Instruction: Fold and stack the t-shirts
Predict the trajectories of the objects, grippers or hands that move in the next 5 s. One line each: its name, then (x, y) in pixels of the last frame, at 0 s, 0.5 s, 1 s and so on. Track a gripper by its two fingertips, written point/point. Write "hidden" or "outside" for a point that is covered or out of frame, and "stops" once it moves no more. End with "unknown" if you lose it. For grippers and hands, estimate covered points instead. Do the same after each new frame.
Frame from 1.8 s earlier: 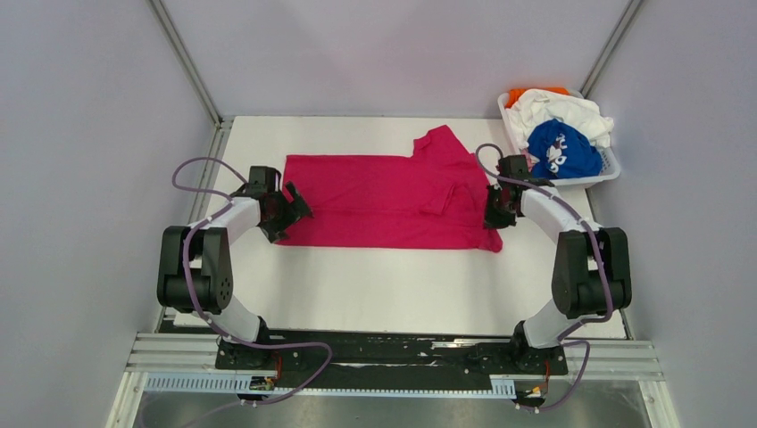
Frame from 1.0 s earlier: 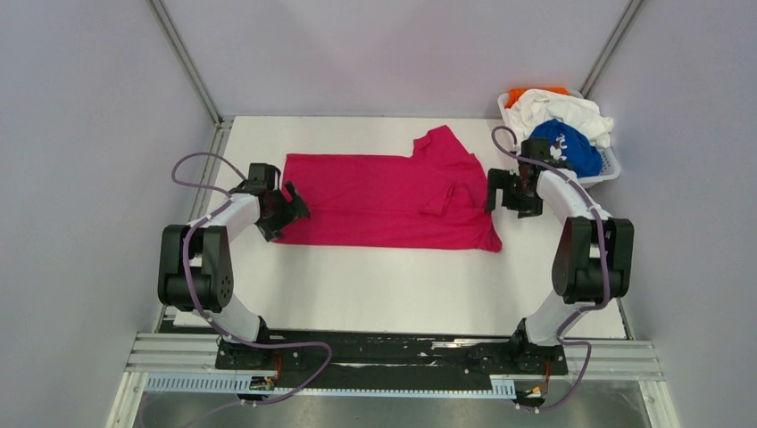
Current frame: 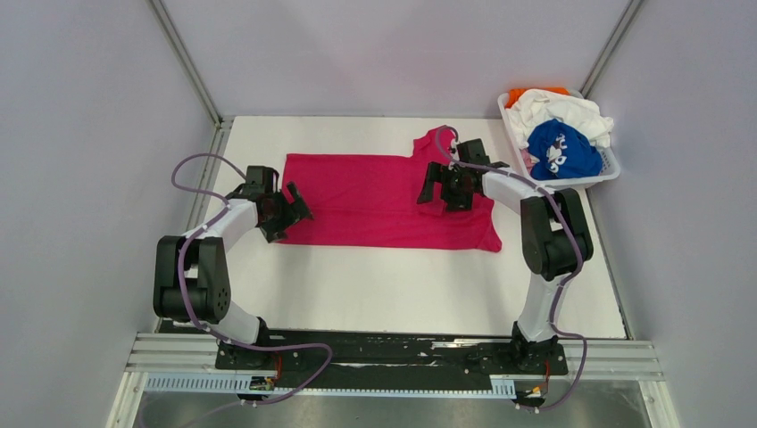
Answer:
red t-shirt: (394, 196) (393, 195) (393, 195) (393, 195) (394, 207) (399, 234) stops
robot's left gripper: (288, 235)/(313, 218) (287, 237)/(312, 220) (284, 231)/(310, 214) (293, 233)/(317, 216) (289, 249)/(313, 232) (285, 274)/(311, 256) (277, 244)/(304, 226) (274, 232)/(302, 214) (272, 207)/(299, 190) (280, 194)/(302, 182) (283, 190)/(299, 181)
robot's right gripper: (418, 202)/(445, 209) (403, 184)/(429, 193) (405, 169)/(432, 180) (449, 216)/(475, 231) (462, 228)/(487, 249) (473, 256)/(502, 278) (433, 223)/(462, 234) (403, 212)/(431, 221) (428, 190)/(459, 199) (470, 200)/(501, 214) (473, 200)/(505, 215)

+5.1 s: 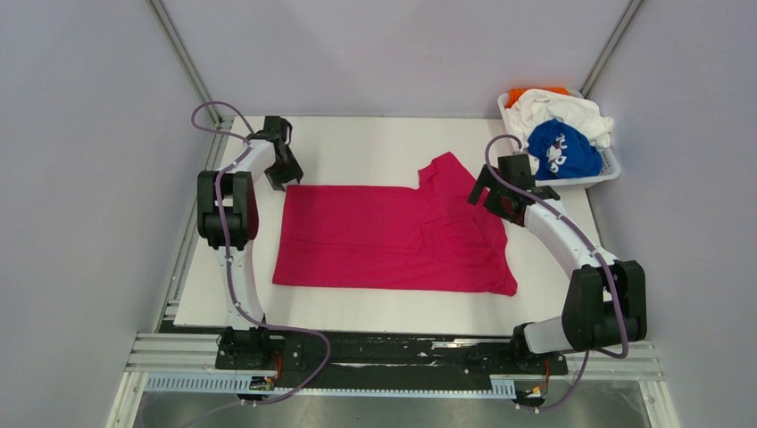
red t-shirt: (399, 234) (399, 234) (399, 234) (399, 234) (399, 234) (399, 234) (398, 236) (397, 238) (395, 246) (395, 252) (395, 253)
robot's left gripper: (284, 189)/(297, 182) (290, 187)/(293, 185) (294, 190)/(294, 190) (294, 183)/(294, 183) (297, 188)/(297, 188) (297, 188)/(297, 188) (296, 188)/(296, 188) (295, 194)/(295, 194) (291, 201)/(291, 201) (285, 209)/(285, 209) (280, 230)/(286, 227)
robot's right gripper: (473, 200)/(505, 215) (475, 203)/(507, 217) (472, 194)/(504, 207) (448, 148)/(473, 155) (427, 151)/(447, 152) (435, 157)/(450, 157) (449, 162)/(450, 162) (462, 173)/(463, 174) (464, 196)/(465, 196) (471, 221)/(472, 221) (455, 271)/(477, 275)

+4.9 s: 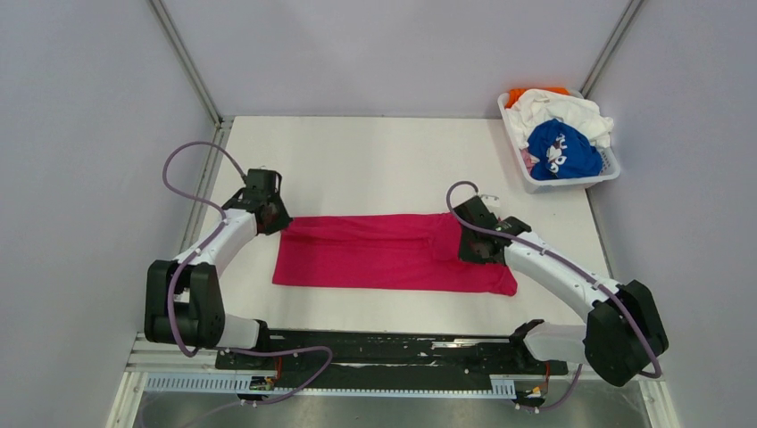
red t-shirt: (395, 253) (395, 253) (395, 253) (396, 234) (395, 217) (396, 213) (396, 213) (396, 213) (396, 213) (395, 217) (394, 222)
robot's left gripper: (285, 225)/(285, 225) (259, 228)/(288, 212) (302, 243)/(328, 229) (311, 257)/(335, 246) (364, 283)/(385, 277) (385, 291)/(408, 291) (346, 284)/(375, 286) (332, 292)/(357, 292) (342, 294)/(359, 295) (353, 295)/(353, 295) (342, 306)/(342, 306)
robot's right gripper: (464, 257)/(468, 258) (445, 249)/(480, 259) (445, 255)/(475, 273) (443, 204)/(469, 223) (415, 143)/(438, 154) (408, 134)/(431, 140) (425, 175)/(454, 183) (406, 273)/(433, 278) (403, 302)/(422, 304) (409, 307)/(417, 308) (417, 318)/(418, 319)

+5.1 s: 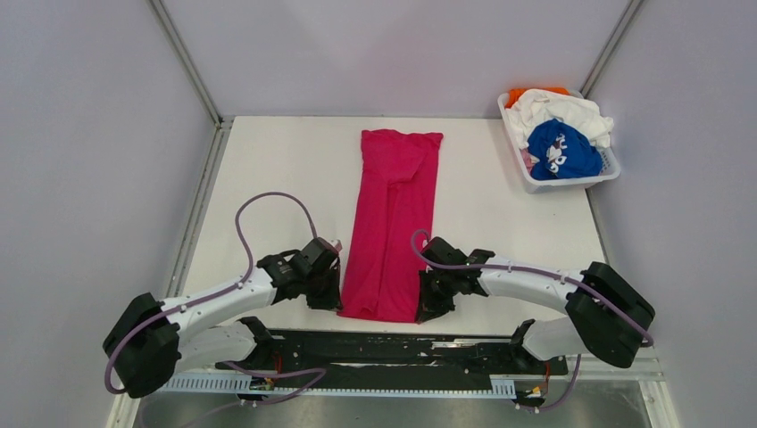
red t-shirt: (393, 225) (395, 220) (396, 204) (396, 194) (397, 190) (397, 187) (397, 187) (397, 187) (398, 186) (398, 179) (399, 174)
robot's left gripper: (342, 308)/(342, 308) (353, 295)/(353, 295) (366, 241)/(366, 241) (365, 202)/(365, 202) (364, 190)/(364, 190) (365, 182)/(365, 182) (353, 162)/(379, 156) (335, 205)/(363, 198) (332, 235)/(358, 226) stops
robot's right gripper: (416, 320)/(418, 320) (410, 304)/(411, 304) (414, 253)/(414, 253) (423, 212)/(424, 213) (429, 198)/(430, 198) (429, 188)/(430, 189) (427, 164)/(444, 175) (401, 196)/(426, 203) (391, 181)/(416, 185) (391, 157)/(417, 164) (394, 152)/(418, 165)

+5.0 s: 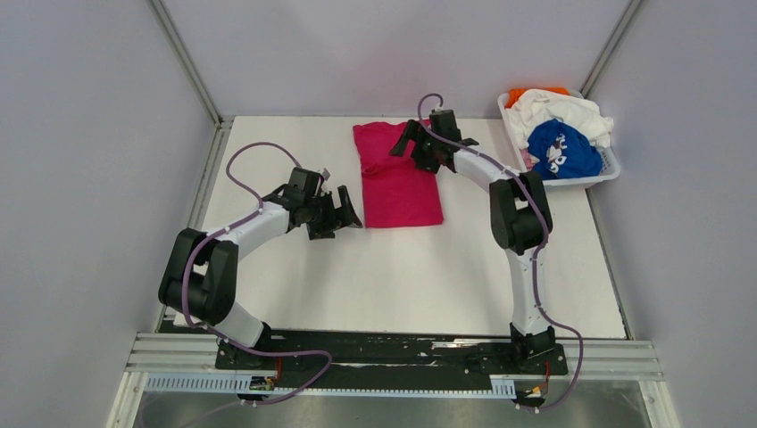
red t-shirt: (399, 174) (399, 174) (399, 174) (399, 174) (399, 174) (399, 174) (399, 175) (397, 223) stops
robot's left gripper: (335, 235)/(361, 225) (334, 235)/(360, 225) (342, 232)/(366, 221) (359, 228)/(373, 223) (373, 227)/(373, 227) (373, 227)/(373, 227) (370, 227)/(370, 227) (352, 264)/(352, 264) (349, 230)/(349, 230) (357, 193)/(357, 193) (357, 197)/(370, 194)
robot's right gripper: (393, 152)/(417, 165) (405, 141)/(423, 162) (412, 144)/(436, 159) (426, 198)/(452, 210) (430, 204)/(450, 214) (435, 219)/(441, 222) (432, 220)/(433, 220) (422, 270)/(423, 270) (434, 237)/(434, 237) (439, 208)/(440, 208) (440, 205)/(444, 208)

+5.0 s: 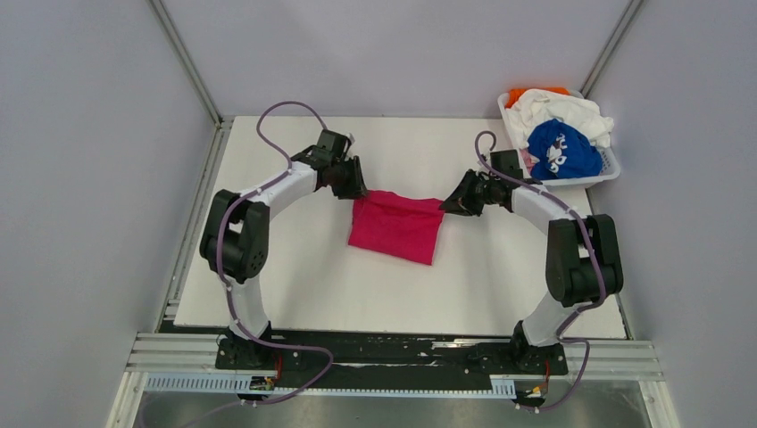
red t-shirt: (396, 227) (396, 227) (396, 227) (393, 225) (374, 212) (329, 191) (294, 165) (264, 153) (257, 151) stops
robot's left gripper: (360, 196)/(368, 194) (351, 185)/(376, 178) (354, 215)/(381, 216) (364, 212)/(377, 214) (361, 207)/(361, 207) (301, 178)/(301, 178) (266, 150)/(266, 150) (238, 140)/(238, 140) (214, 136)/(244, 135) (244, 159)/(274, 147) (309, 247)/(337, 242)
robot's right gripper: (441, 206)/(443, 208) (435, 183)/(456, 199) (441, 200)/(463, 214) (450, 201)/(475, 212) (456, 203)/(483, 215) (465, 198)/(495, 209) (470, 199)/(501, 210) (473, 198)/(504, 209) (470, 195)/(501, 207) (470, 201)/(500, 214) (474, 229)/(502, 244)

